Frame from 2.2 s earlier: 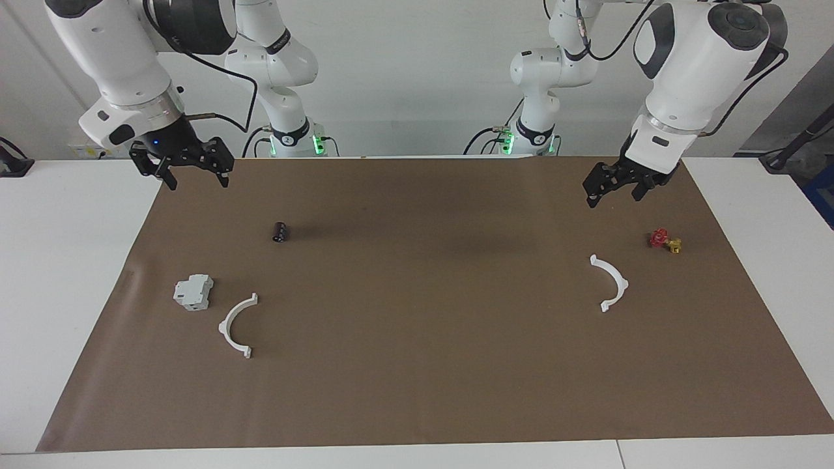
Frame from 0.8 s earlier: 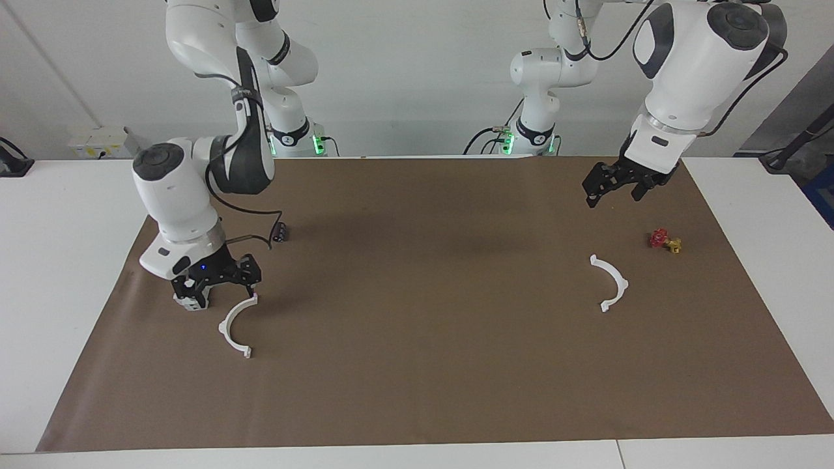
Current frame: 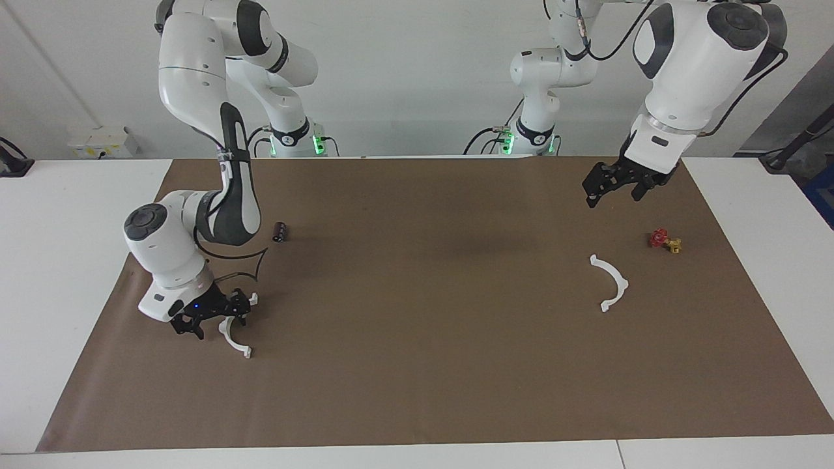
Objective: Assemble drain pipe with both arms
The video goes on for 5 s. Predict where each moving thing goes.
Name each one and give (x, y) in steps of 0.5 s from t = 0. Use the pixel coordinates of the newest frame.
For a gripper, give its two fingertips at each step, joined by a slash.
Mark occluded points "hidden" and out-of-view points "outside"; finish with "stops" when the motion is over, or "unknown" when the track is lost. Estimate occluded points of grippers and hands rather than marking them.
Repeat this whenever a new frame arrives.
white half-ring pipe clamp: (237, 326) (238, 326) (262, 318) (315, 301) (402, 279) (444, 270) stops
robot's right gripper: (204, 336)/(240, 325) (219, 335)/(228, 332) (245, 327)/(254, 325) (321, 300)/(330, 298) (418, 273)/(426, 271) (429, 278)/(436, 276) (432, 276)/(439, 274) (428, 277)/(439, 275) (379, 272)/(418, 269) (264, 252)/(312, 253) (196, 206)/(247, 207)

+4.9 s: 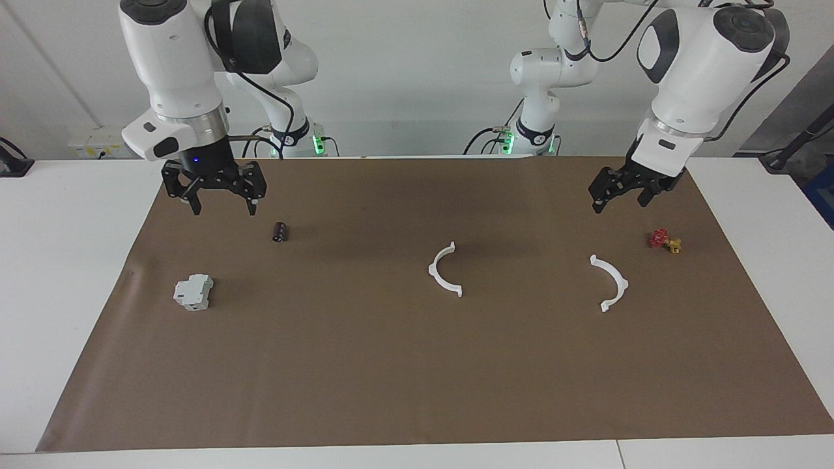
white half-ring pipe clamp: (610, 283) (610, 283) (610, 283) (610, 283) (610, 283) (610, 283) (610, 283) (610, 283) (603, 288) (547, 288) (493, 281)
robot's left gripper: (602, 208)/(644, 202) (629, 231)/(670, 226) (620, 264)/(656, 258) (620, 280)/(654, 273) (618, 279)/(646, 268) (610, 284)/(632, 267) (607, 284)/(629, 267) (610, 284)/(625, 272) (610, 281)/(611, 280) (555, 282)/(557, 281) (497, 272)/(499, 270)
robot's right gripper: (200, 212)/(251, 213) (177, 185)/(226, 187) (180, 179)/(229, 180) (182, 178)/(231, 179) (179, 179)/(228, 180) (170, 172)/(219, 174) stops

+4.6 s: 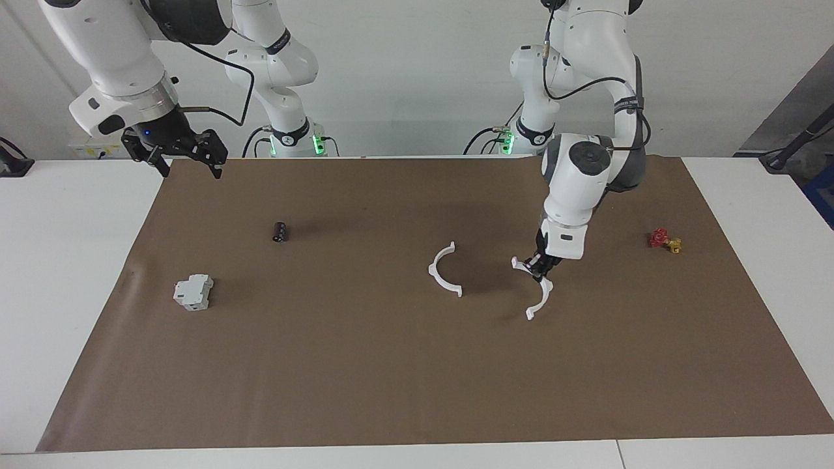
white half-ring pipe clamp: (533, 288) (485, 280) (481, 280) (479, 277) (477, 272) stops
robot's left gripper: (542, 280)/(544, 279) (489, 272)/(491, 271) (484, 274)/(485, 273) (480, 272)/(482, 271) (482, 266)/(484, 265) (482, 265)/(484, 264) (480, 264)/(482, 263) (477, 265)/(479, 263) stops

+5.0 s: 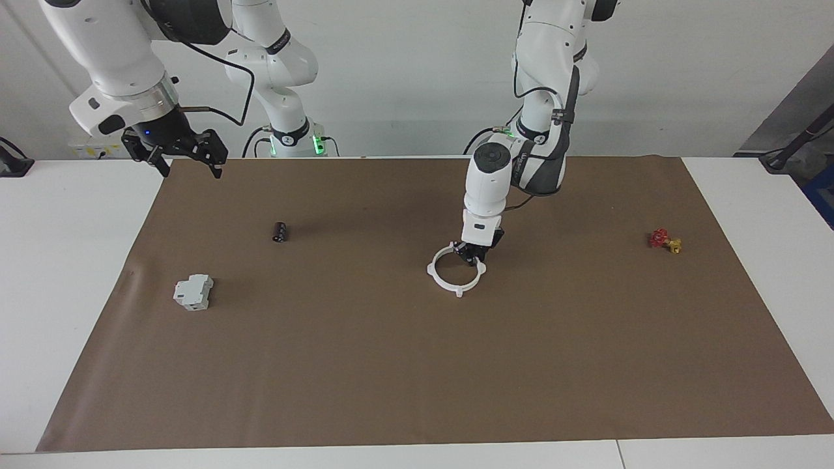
robot's left gripper: (472, 265)/(480, 260) (462, 267)/(490, 252) (463, 267)/(491, 253) (492, 251)/(525, 238) (572, 222)/(612, 213) (618, 184)/(662, 181) (624, 185)/(667, 183) (631, 177)/(677, 180) (631, 189)/(677, 192) (628, 192)/(674, 196) (623, 191)/(669, 195)

